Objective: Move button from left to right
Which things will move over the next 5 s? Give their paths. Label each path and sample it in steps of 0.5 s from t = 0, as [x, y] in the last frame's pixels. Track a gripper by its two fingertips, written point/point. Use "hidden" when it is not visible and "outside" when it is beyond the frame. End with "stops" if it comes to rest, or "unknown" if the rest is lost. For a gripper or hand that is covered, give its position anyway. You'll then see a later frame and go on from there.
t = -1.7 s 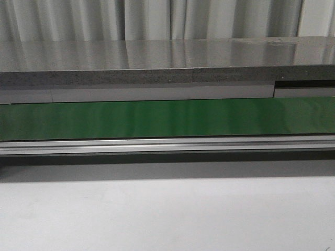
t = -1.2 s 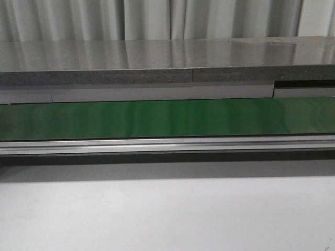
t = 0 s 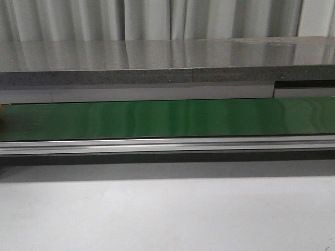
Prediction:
yellow push button switch: [1, 108] [11, 113] [29, 115] [51, 114] [73, 114] [97, 113] [120, 113] [144, 113] [165, 112] [186, 111] [211, 111]

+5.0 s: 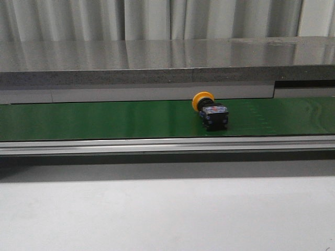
yellow push button switch: [211, 111] [236, 110] [261, 110] [274, 110] [280, 109] hidden hidden hidden hidden hidden hidden
robot's right gripper: outside outside [278, 76]/[311, 75] [272, 112]/[302, 110] [286, 110]/[307, 108] outside outside outside outside outside outside

